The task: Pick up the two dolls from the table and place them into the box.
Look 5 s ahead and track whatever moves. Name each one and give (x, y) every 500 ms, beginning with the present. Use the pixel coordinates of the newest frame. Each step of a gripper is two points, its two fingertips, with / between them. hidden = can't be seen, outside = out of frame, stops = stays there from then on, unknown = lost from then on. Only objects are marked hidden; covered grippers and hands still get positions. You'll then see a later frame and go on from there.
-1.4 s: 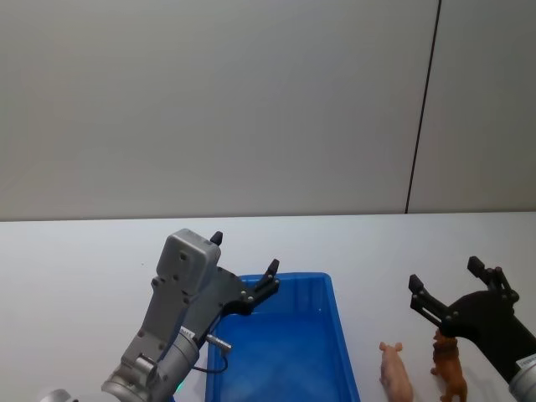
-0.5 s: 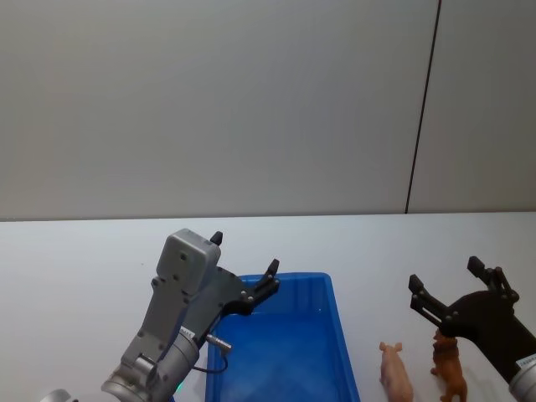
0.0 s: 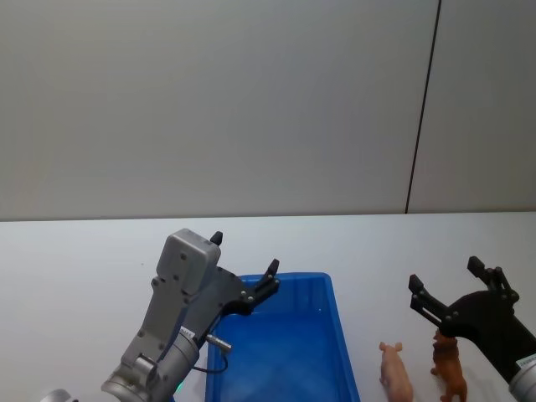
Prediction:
brown toy lion: (450, 367) (450, 367) (450, 367) (450, 367) (450, 367) (450, 367) (450, 367) (446, 355) (432, 321) (382, 298) (316, 356)
robot's right gripper: (412, 280)/(468, 262) (412, 280)/(468, 262) (416, 288)/(471, 272) (422, 310)/(477, 298) (426, 335)/(482, 323) (430, 358)/(486, 347) (431, 374)/(468, 367) (439, 373)/(456, 370) (425, 336)/(442, 331) (377, 316)/(394, 309) (311, 322)/(331, 311)

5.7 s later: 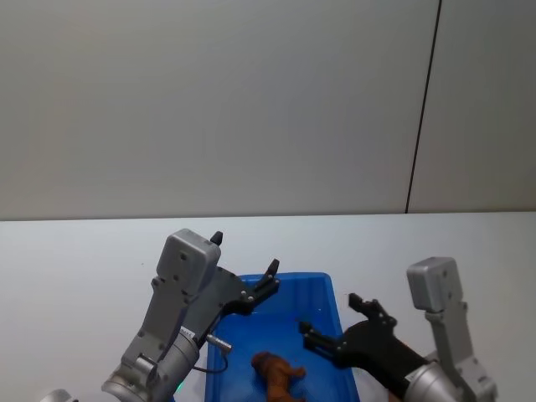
pink toy pig: (395, 374) (395, 374) (395, 374) (395, 374) (395, 374) (392, 369) (387, 342) (354, 310) (313, 321) (305, 389) (305, 389)
robot's right gripper: (301, 323)/(348, 299) (344, 325)/(395, 305) (369, 350)/(422, 334) (373, 377)/(425, 363) (369, 385)/(411, 373) (381, 383)/(400, 377) (380, 355)/(400, 349) (347, 320)/(366, 312) (302, 310)/(325, 299) (294, 304)/(338, 285) (341, 297)/(391, 281)

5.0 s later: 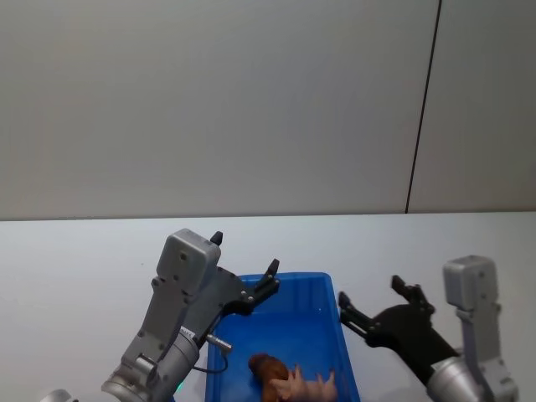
small blue toy: (157, 400) (157, 400) (157, 400) (157, 400) (157, 400) (156, 399) (156, 398) (156, 397) (154, 383) (166, 346) (196, 309)
robot's left gripper: (217, 236)/(271, 262) (215, 239)/(268, 265) (189, 255)/(243, 278) (149, 289)/(204, 306) (124, 326)/(180, 338) (125, 353)/(180, 364) (131, 368)/(182, 378) (143, 378)/(169, 383) (150, 372)/(163, 374) (162, 331)/(171, 333) (193, 287)/(202, 290)
robot's right gripper: (341, 297)/(391, 281) (373, 300)/(426, 286) (383, 301)/(437, 288) stops

